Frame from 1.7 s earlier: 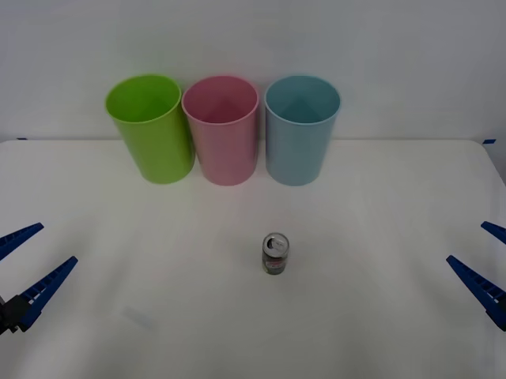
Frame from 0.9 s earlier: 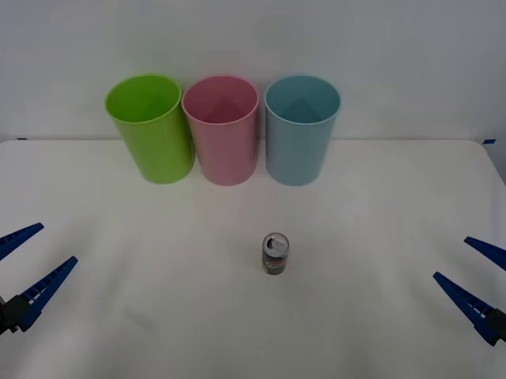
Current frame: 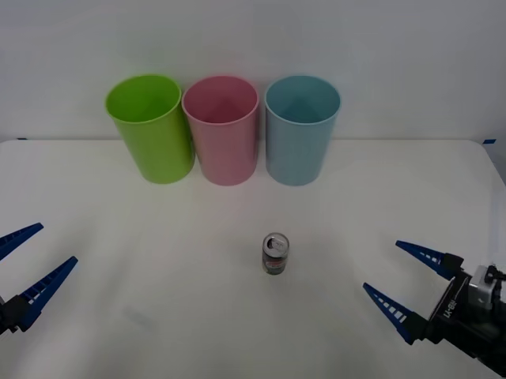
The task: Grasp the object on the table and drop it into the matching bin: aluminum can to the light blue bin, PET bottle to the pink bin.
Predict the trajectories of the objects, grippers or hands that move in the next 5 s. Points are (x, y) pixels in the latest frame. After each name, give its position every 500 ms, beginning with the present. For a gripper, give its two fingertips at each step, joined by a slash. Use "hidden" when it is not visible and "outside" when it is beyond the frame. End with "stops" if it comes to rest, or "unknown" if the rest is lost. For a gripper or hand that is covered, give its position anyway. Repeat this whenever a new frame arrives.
black aluminum can: (275, 253) (275, 253) (275, 253) (275, 253) (275, 253) (275, 253) (275, 253) (273, 252) (279, 247) (290, 240) (315, 215)
robot's right gripper: (370, 283)/(400, 245) (340, 284)/(367, 247) (312, 286)/(339, 249) (287, 280)/(315, 244) (268, 273)/(299, 239) (253, 267)/(283, 234) (245, 263)/(276, 231) (253, 255)/(269, 238) (260, 247)/(263, 244) (275, 235)/(277, 233) (299, 209)/(302, 207)

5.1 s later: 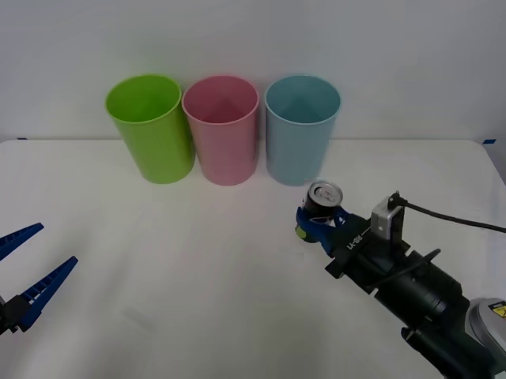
black aluminum can: (319, 211) (359, 152) (353, 107) (338, 70) (321, 59) (306, 69) (296, 97) hidden hidden hidden hidden
robot's right gripper: (303, 202)/(305, 200) (339, 142)/(342, 141) (348, 89)/(351, 88) (324, 60)/(327, 59) (302, 44)/(305, 43) (297, 45)/(304, 44) (278, 50)/(319, 42) (285, 67)/(329, 54) (308, 118)/(350, 95) (336, 177)/(375, 146) (371, 245)/(405, 203)

